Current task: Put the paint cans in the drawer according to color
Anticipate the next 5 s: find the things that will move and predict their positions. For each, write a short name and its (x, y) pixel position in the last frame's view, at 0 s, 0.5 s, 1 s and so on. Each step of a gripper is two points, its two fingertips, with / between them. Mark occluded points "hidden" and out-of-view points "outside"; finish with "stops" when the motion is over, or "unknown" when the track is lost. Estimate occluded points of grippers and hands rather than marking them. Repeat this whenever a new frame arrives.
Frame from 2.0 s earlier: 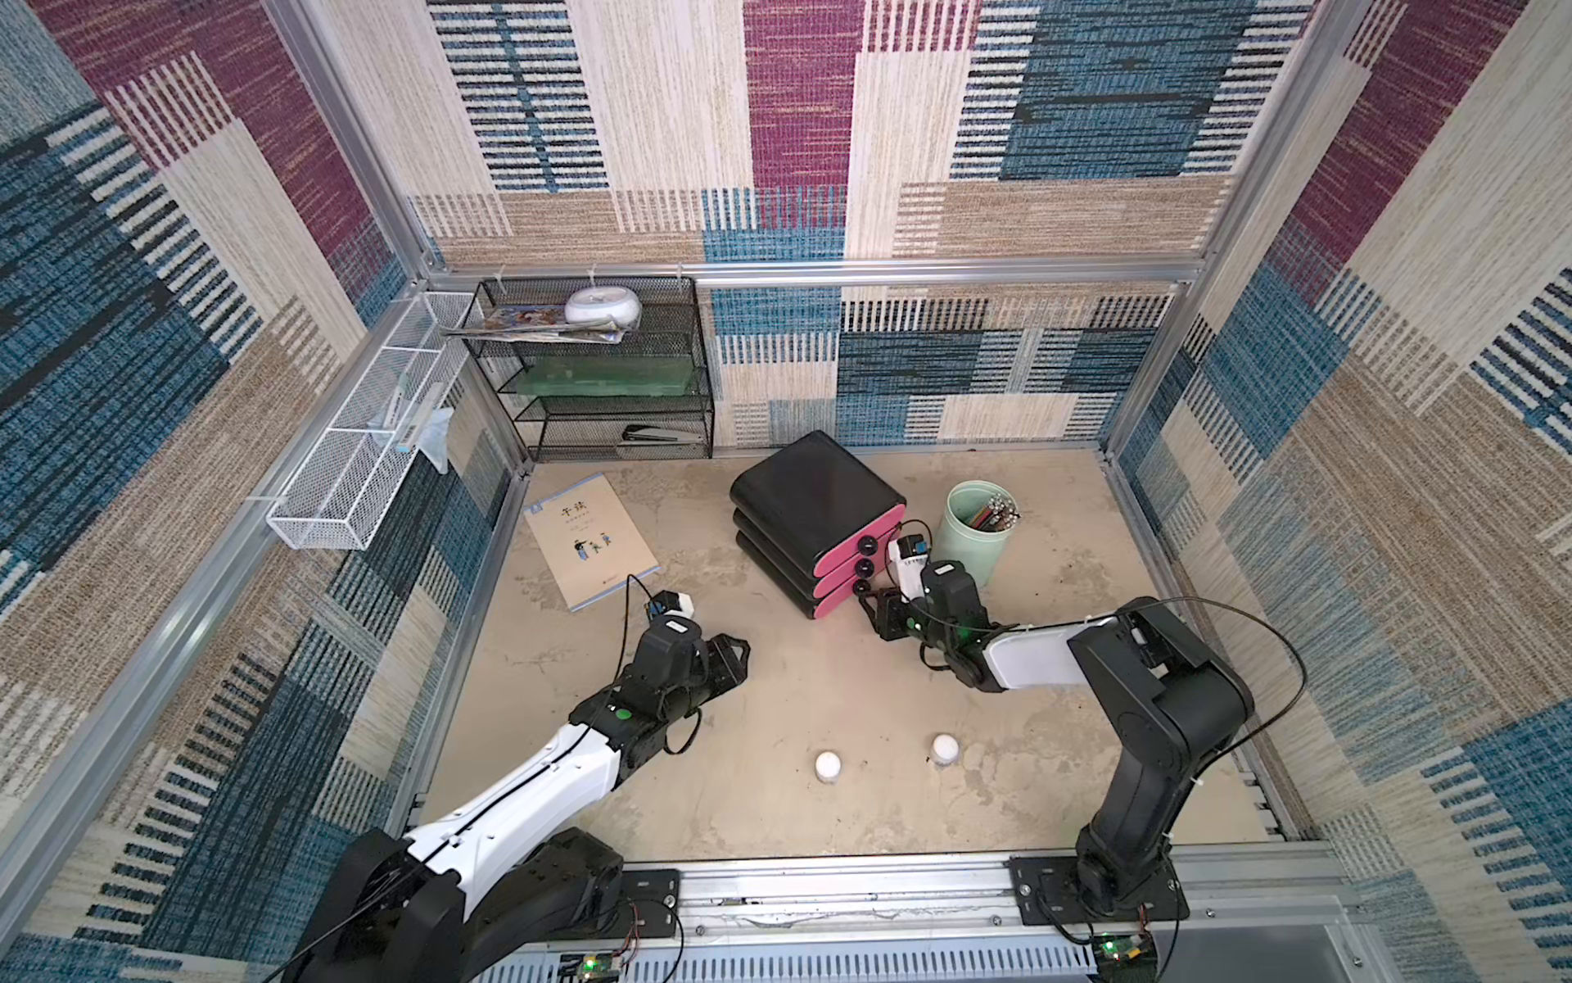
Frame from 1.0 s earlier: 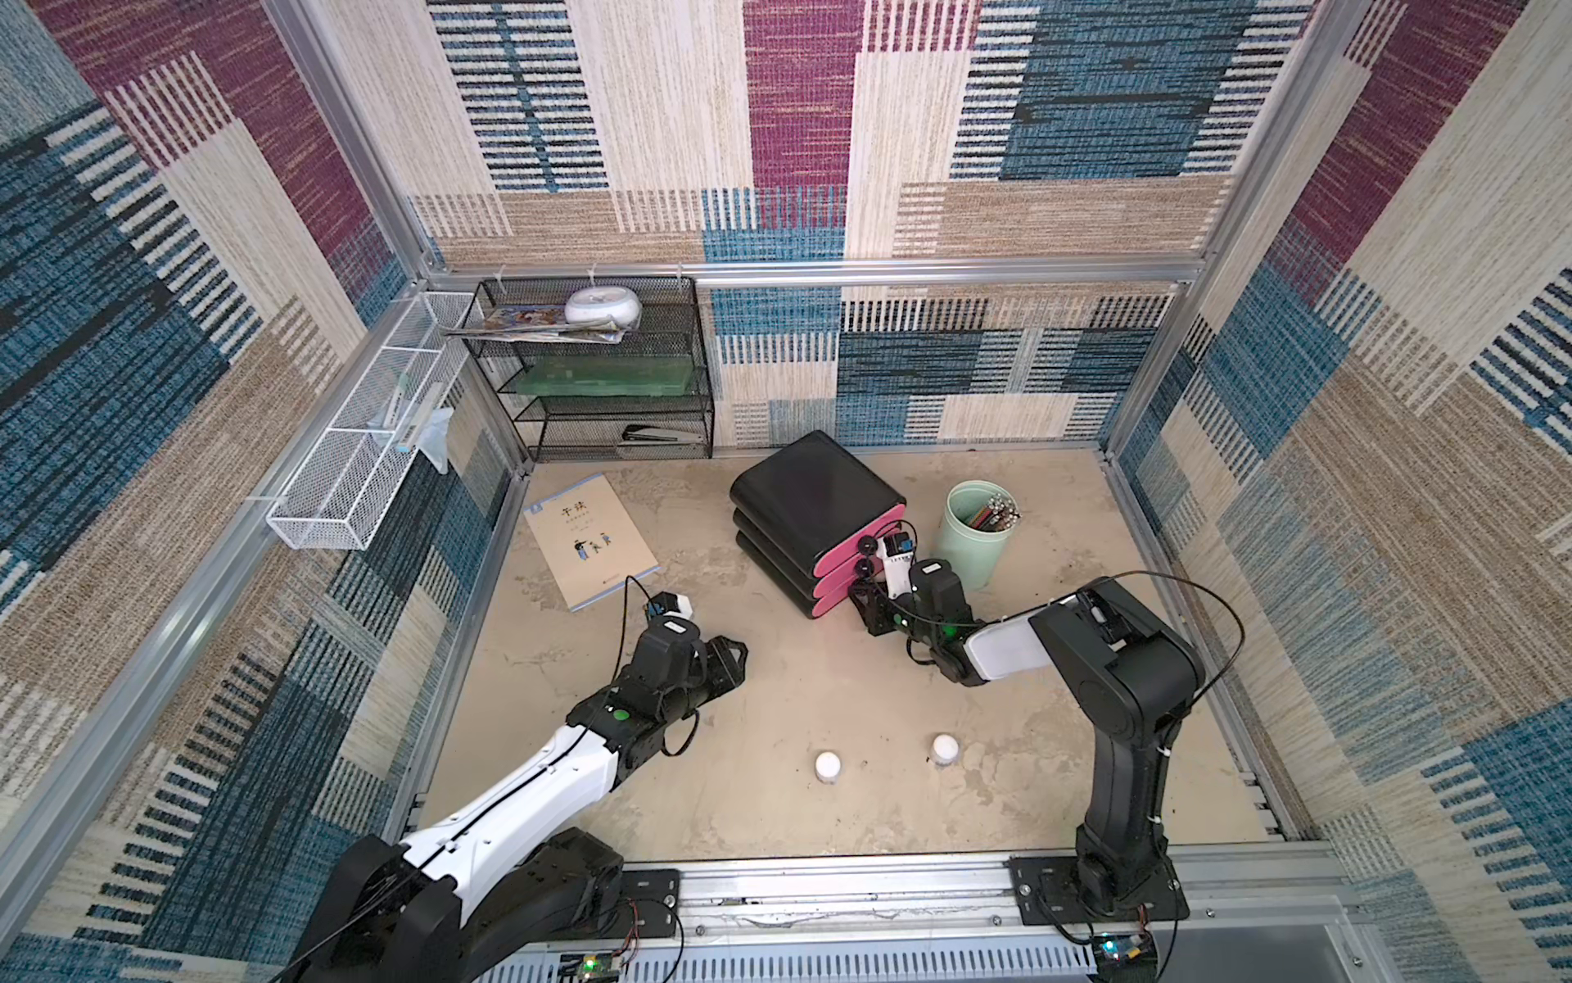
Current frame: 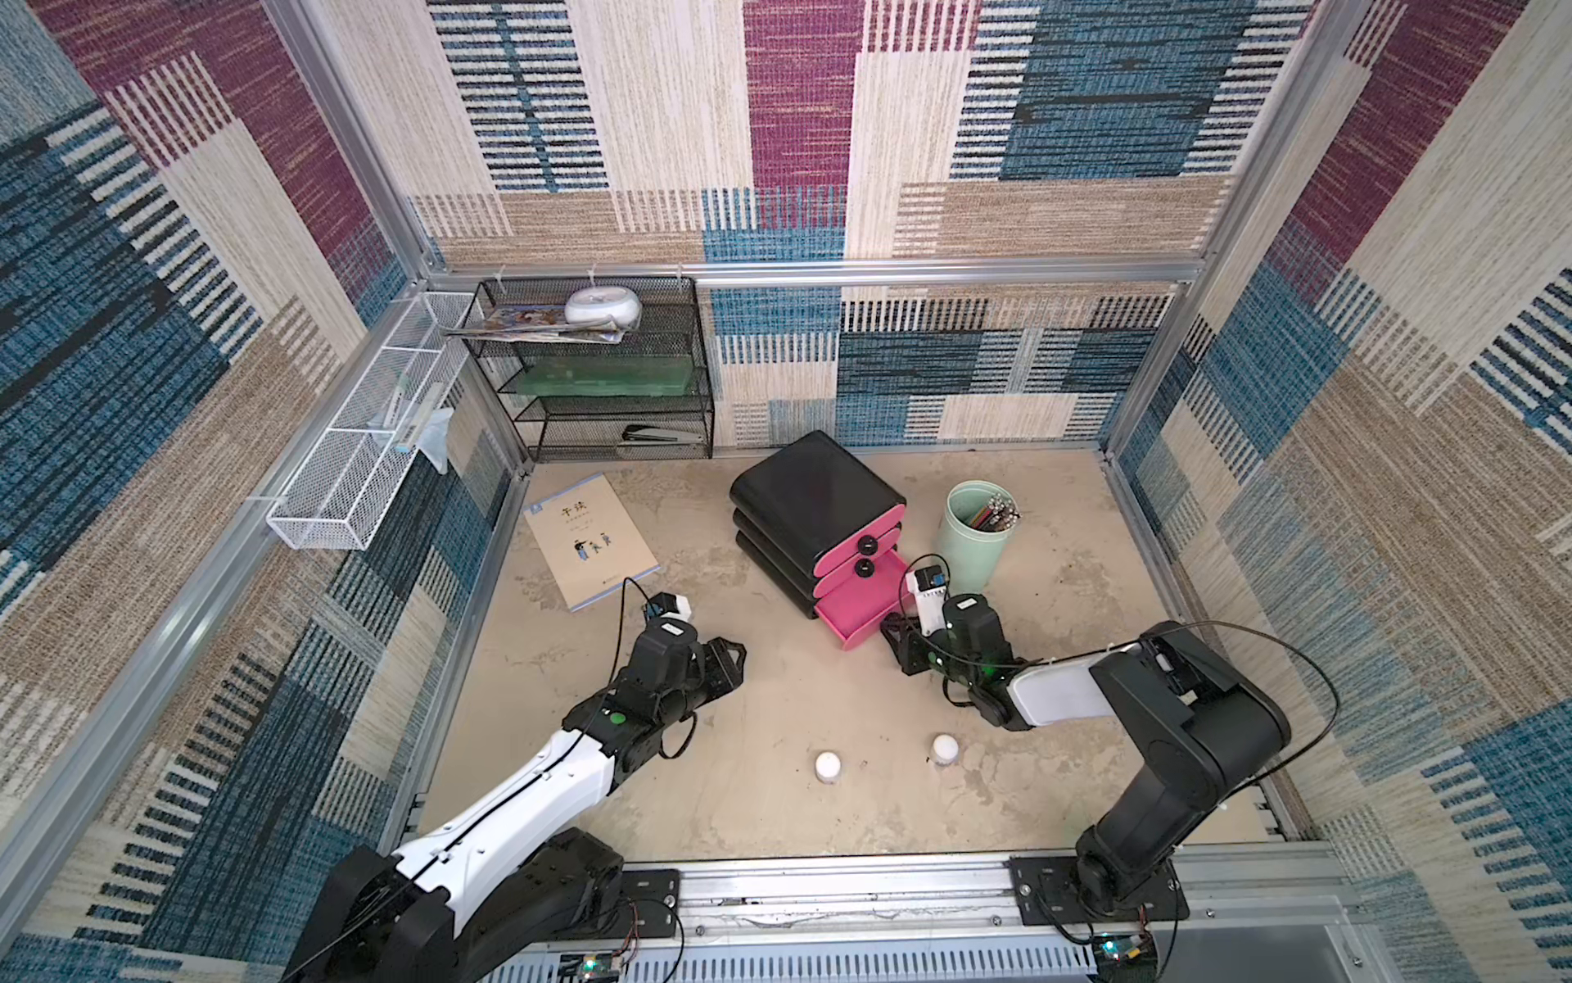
small white paint can: (828, 764) (828, 764) hidden hidden hidden hidden hidden hidden hidden hidden (862, 614)
robot's left gripper: (720, 662)/(744, 650) (726, 661)/(757, 653) (782, 739)/(826, 762) (804, 773)/(837, 799) (817, 762)/(843, 779) (824, 755)/(845, 768) (831, 669)/(853, 680) (852, 611)/(873, 623) (856, 606)/(875, 618) (856, 602)/(880, 617) (848, 595)/(875, 609)
robot's right gripper: (883, 626)/(898, 622) (886, 616)/(912, 609) (936, 636)/(964, 636) (963, 649)/(990, 653) stops

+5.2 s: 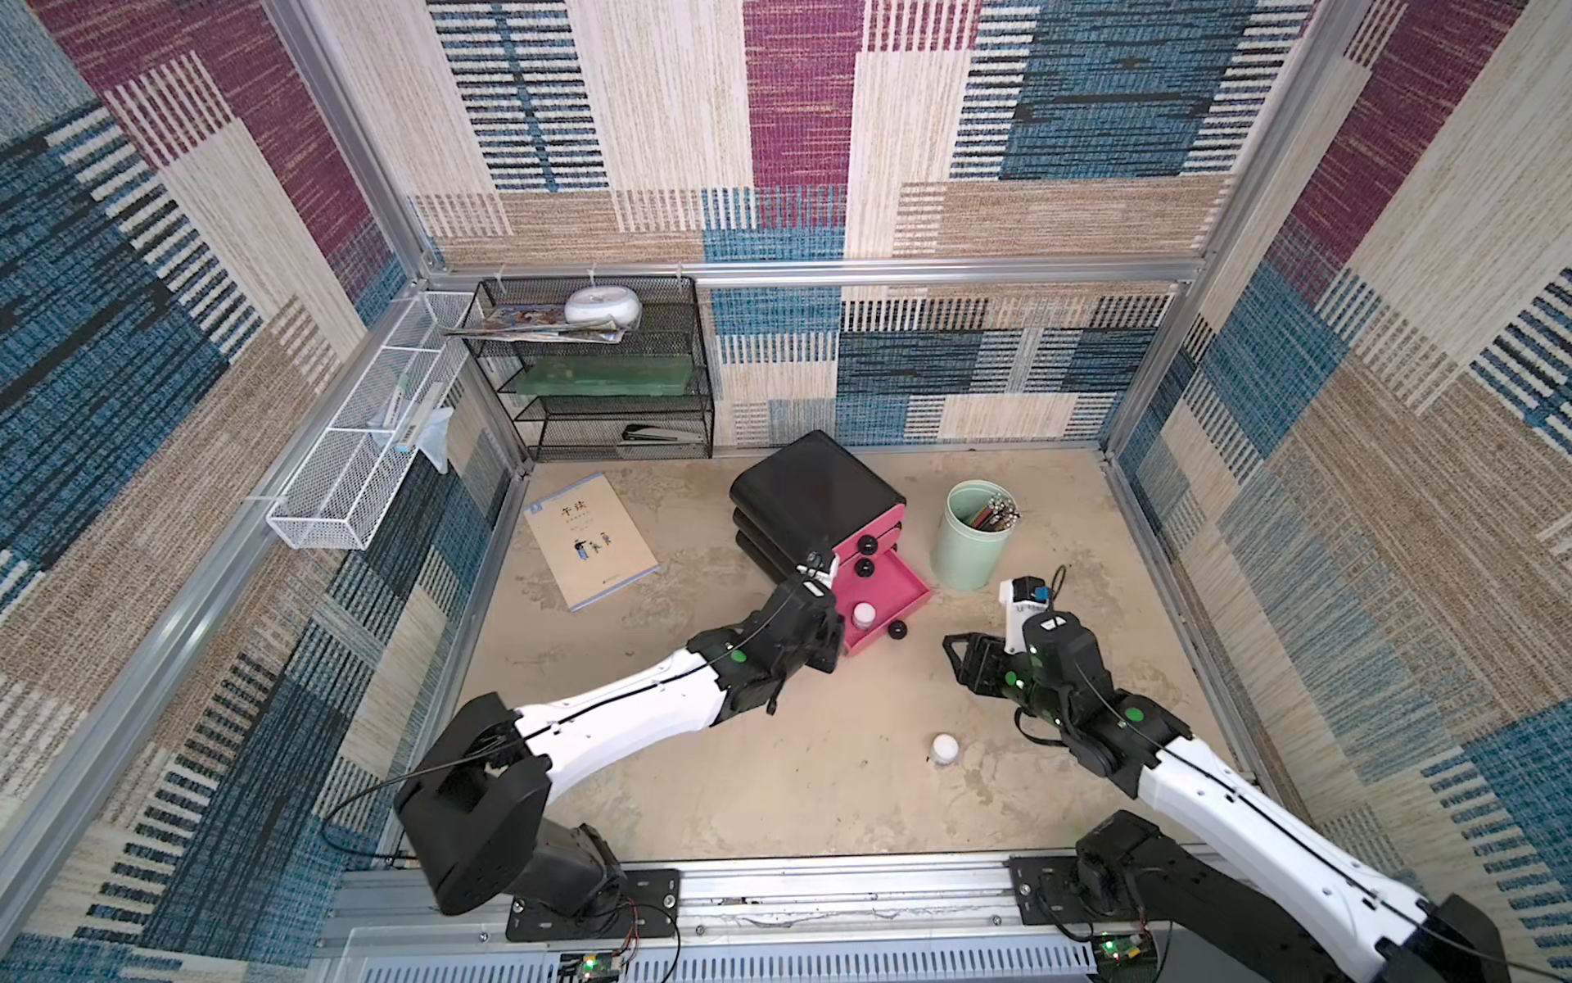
pink bottom drawer with black knob: (869, 600) (869, 600) (869, 600) (869, 600) (869, 600) (869, 600) (869, 600) (869, 600) (869, 600) (852, 580) (830, 558)
small white paint can: (943, 750) (943, 750) hidden hidden hidden hidden hidden hidden (892, 592) (879, 580) hidden
robot's left gripper: (813, 611)/(840, 620) (717, 669)/(740, 660) (726, 667)/(747, 657) (729, 666)/(749, 656) (729, 663)/(749, 652) (725, 661)/(745, 651) (721, 658)/(741, 648) (721, 659)/(741, 649) (720, 658)/(741, 647) (713, 659)/(734, 648) (707, 657)/(729, 646)
robot's right gripper: (945, 642)/(974, 647) (911, 709)/(947, 708) (926, 751)/(960, 752) (925, 735)/(947, 735) (907, 606)/(927, 608) (888, 585)/(908, 587) (878, 589)/(905, 590) (892, 588)/(912, 590) (911, 636)/(916, 639) (889, 600)/(895, 603) (871, 581)/(885, 588)

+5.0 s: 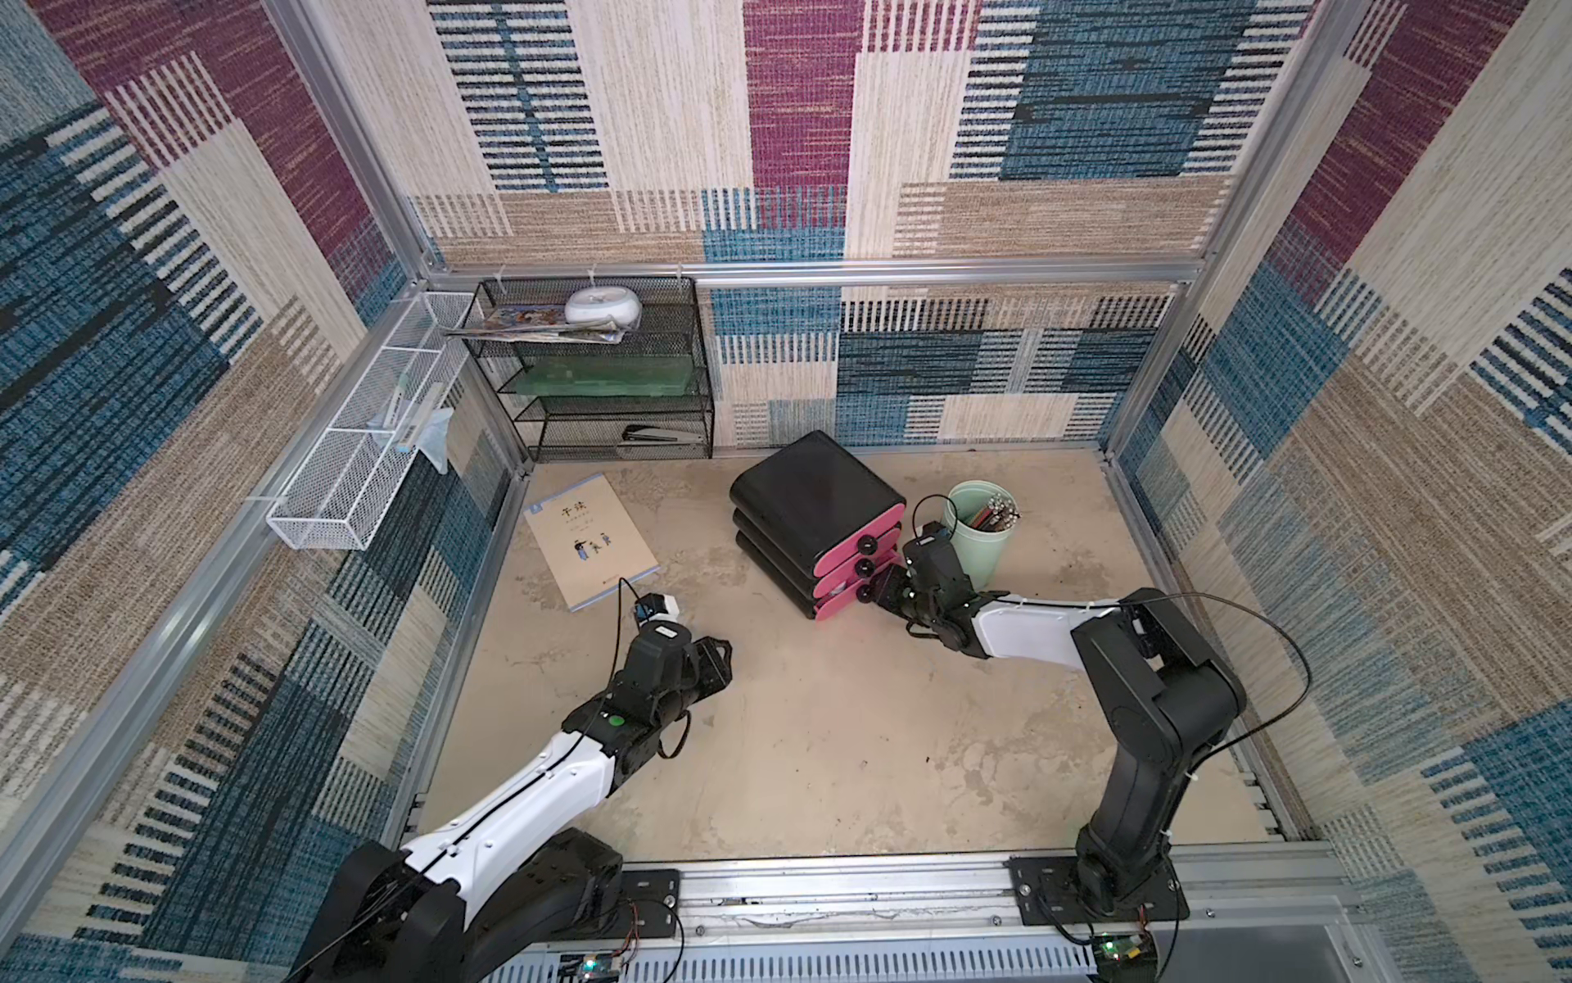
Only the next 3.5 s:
robot's left gripper: (707, 657)/(729, 646) (703, 655)/(725, 644) (697, 656)/(718, 644) (668, 651)/(696, 638) (612, 637)/(661, 613) (584, 620)/(641, 599) (591, 610)/(648, 601) (592, 594)/(654, 590)
robot's right gripper: (871, 581)/(885, 588) (865, 575)/(883, 584) (875, 584)/(896, 596) (982, 597)/(1001, 611) (1071, 599)/(1110, 618) (1041, 596)/(1087, 602) (1045, 575)/(1098, 583) (1042, 575)/(1098, 584)

